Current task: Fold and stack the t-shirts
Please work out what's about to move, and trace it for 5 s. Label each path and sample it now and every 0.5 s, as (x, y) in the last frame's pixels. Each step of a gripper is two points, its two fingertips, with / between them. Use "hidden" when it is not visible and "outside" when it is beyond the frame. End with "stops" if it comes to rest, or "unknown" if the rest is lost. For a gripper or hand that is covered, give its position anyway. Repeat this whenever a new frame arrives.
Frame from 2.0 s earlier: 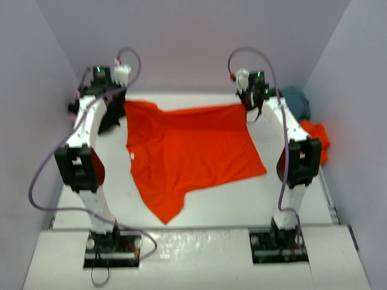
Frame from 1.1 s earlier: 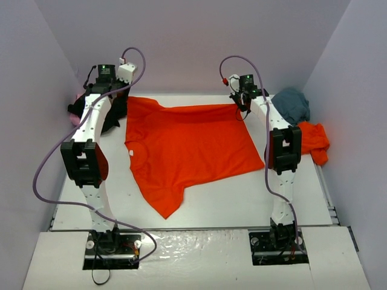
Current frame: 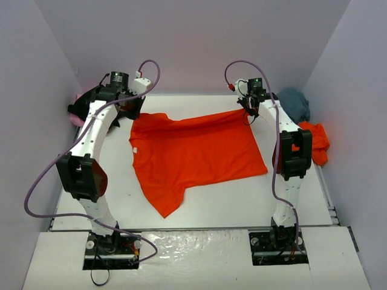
orange t-shirt: (188, 157) (188, 159) (189, 162) (190, 164) (190, 167) stops
left gripper: (134, 119)/(136, 119) (139, 122)/(141, 122) (143, 136)/(145, 136) (141, 144)/(144, 144) (135, 151)/(147, 156) (135, 147)/(147, 149) (146, 144)/(154, 149) (148, 146)/(157, 152) (149, 147)/(158, 153) stops
right gripper: (246, 111)/(248, 112) (246, 114)/(248, 115) (246, 116)/(248, 117) (246, 121)/(250, 123) (238, 126)/(253, 138) (238, 115)/(251, 126) (227, 122)/(239, 130) (226, 124)/(238, 133) (225, 127)/(238, 137) (228, 126)/(241, 135) (231, 127)/(241, 133)

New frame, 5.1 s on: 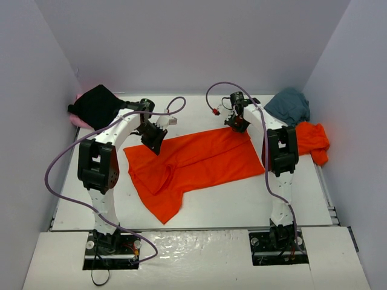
left gripper: (149, 148)/(158, 155) (149, 148)/(158, 156) (149, 149)/(158, 156) (149, 149)/(158, 157) (149, 150)/(158, 158) (149, 150)/(158, 158) (149, 150)/(158, 158) (149, 150)/(158, 158) (149, 151)/(157, 159) (149, 158)/(157, 166) (149, 169)/(158, 177)
right gripper: (232, 127)/(241, 133) (230, 127)/(240, 134) (228, 127)/(240, 135) (226, 126)/(239, 137) (228, 126)/(240, 135) (232, 129)/(242, 136) (233, 132)/(245, 141) (233, 143)/(247, 155) (234, 135)/(249, 147) (234, 133)/(248, 145) (234, 143)/(249, 156)

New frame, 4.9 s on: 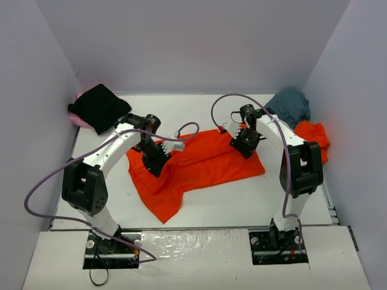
orange t-shirt: (190, 167) (190, 166) (188, 160) (188, 149) stops
left gripper: (148, 169)/(158, 178) (156, 170)/(159, 174) (157, 160)/(158, 162) (156, 142)/(158, 144) (150, 146)/(156, 151) (134, 153)/(142, 161) (131, 179)/(137, 186) (134, 182)/(141, 187) (138, 181)/(143, 185) stops
right gripper: (233, 146)/(247, 159) (241, 127)/(257, 141) (240, 124)/(256, 140) (232, 125)/(248, 140) (225, 140)/(241, 153) (230, 146)/(247, 159) stops

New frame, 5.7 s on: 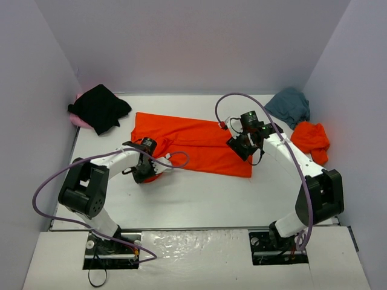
orange t-shirt: (187, 147) (187, 147) (187, 147) (187, 147) (187, 147) (187, 147) (186, 149) (185, 154) (184, 159) (185, 157) (187, 150)
left gripper: (137, 182)/(138, 183) (137, 181)/(139, 183) (138, 181)/(140, 182) (138, 181)/(140, 182) (138, 180)/(140, 181) (134, 177)/(136, 179) (128, 176)/(130, 177) (119, 170)/(121, 171) (118, 160)/(120, 161) (127, 145)/(129, 146) (128, 132)/(130, 133)
right gripper: (229, 144)/(244, 161) (229, 161)/(247, 175) (229, 167)/(246, 181) (233, 169)/(247, 179) (245, 173)/(248, 175) (246, 170)/(248, 172) (247, 167)/(250, 168) (250, 169)/(252, 170) (250, 165)/(252, 167) (248, 155)/(250, 156) (250, 150)/(252, 152)

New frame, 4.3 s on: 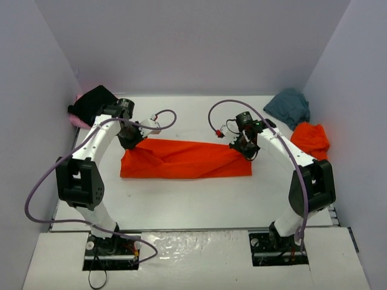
orange t-shirt: (184, 159) (187, 153) (187, 144) (187, 140) (188, 141) (188, 139) stops
left gripper: (127, 149)/(129, 150) (128, 137)/(129, 138) (129, 120)/(131, 121) (132, 114)/(134, 114) (136, 117)/(138, 118) (137, 116)/(138, 116) (138, 113)/(140, 113) (147, 116)/(149, 116) (145, 110)/(152, 115) (134, 97)/(141, 103) (134, 104)/(141, 108)
right gripper: (247, 156)/(249, 158) (250, 151)/(252, 153) (249, 149)/(251, 150) (248, 149)/(250, 150) (244, 146)/(249, 151) (239, 133)/(251, 147) (239, 130)/(253, 146) (239, 132)/(253, 148) (238, 129)/(252, 146) (239, 125)/(253, 142) (233, 130)/(247, 144)

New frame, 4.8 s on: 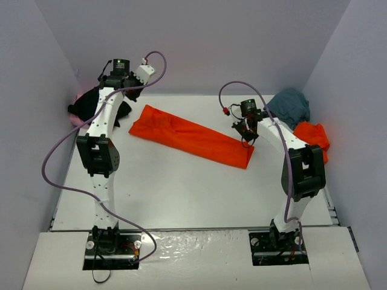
orange t-shirt: (187, 137) (187, 137) (191, 139) (191, 146) (185, 161) (183, 169) (183, 164) (182, 155) (182, 147) stops
left gripper: (128, 97)/(135, 102) (145, 118)/(152, 121) (152, 126)/(157, 128) (157, 130)/(160, 132) (160, 131)/(162, 133) (168, 132)/(171, 133) (171, 128)/(174, 130) (156, 119)/(161, 122) (135, 109)/(143, 115) (138, 113)/(147, 118) (156, 128)/(163, 134)
right gripper: (234, 127)/(248, 142) (229, 135)/(244, 148) (231, 145)/(244, 152) (221, 164)/(235, 167) (194, 197)/(211, 197) (173, 213)/(192, 211) (166, 212)/(186, 209) (170, 182)/(190, 183) (175, 144)/(196, 149) (177, 152)/(198, 158) (173, 178)/(193, 183)

